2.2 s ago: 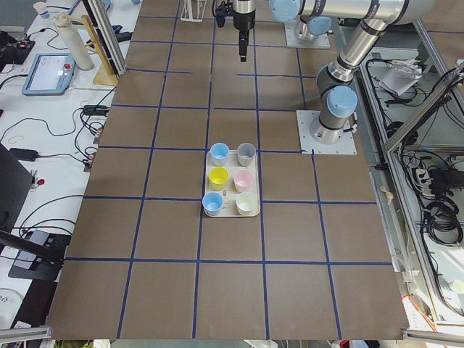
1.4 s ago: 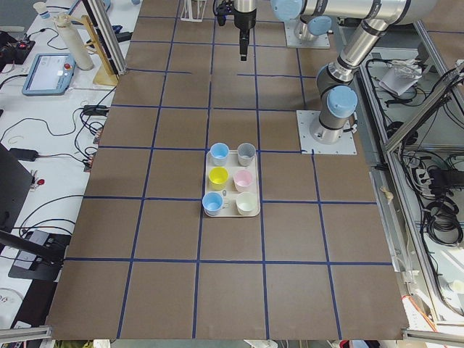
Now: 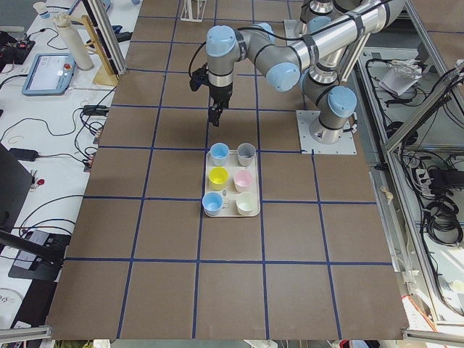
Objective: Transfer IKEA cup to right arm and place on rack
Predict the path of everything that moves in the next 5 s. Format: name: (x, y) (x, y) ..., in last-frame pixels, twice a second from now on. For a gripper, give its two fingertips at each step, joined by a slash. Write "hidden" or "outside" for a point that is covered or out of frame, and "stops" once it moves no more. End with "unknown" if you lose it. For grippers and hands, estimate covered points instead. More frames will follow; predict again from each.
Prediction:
light blue cup: (220, 154) (220, 154) (220, 154) (220, 154) (220, 154) (218, 151) (216, 148) (208, 120) hidden hidden (214, 1)
robot's left gripper: (216, 127)/(225, 111) (207, 146)/(218, 131) (208, 156)/(217, 143) (209, 160)/(217, 147) (209, 162)/(217, 150) (212, 163)/(216, 155) (212, 157)/(213, 156) (203, 132)/(204, 131) (208, 81)/(207, 81) (219, 30)/(219, 29) (220, 2)/(220, 1)

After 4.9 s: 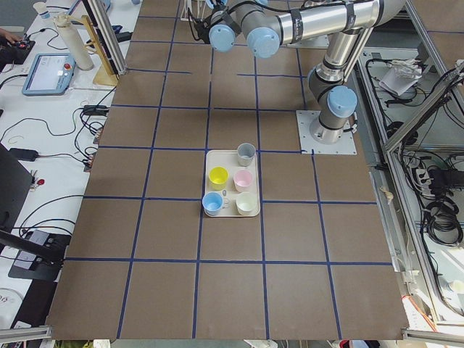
robot's left gripper: (221, 6)/(221, 5) outside outside outside outside outside outside outside outside (225, 1)/outside (228, 21)/(216, 0)

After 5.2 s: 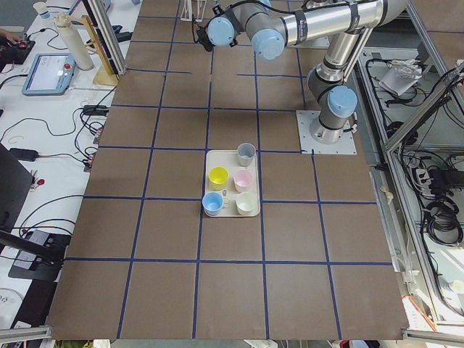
robot's left gripper: (232, 35)/(221, 13) (235, 73)/(228, 54) (234, 73)/(231, 59) (239, 64)/(238, 50) (243, 65)/(242, 50) stops
robot's right gripper: outside outside/(216, 2) (211, 2)/(214, 2) outside outside outside outside outside outside outside outside

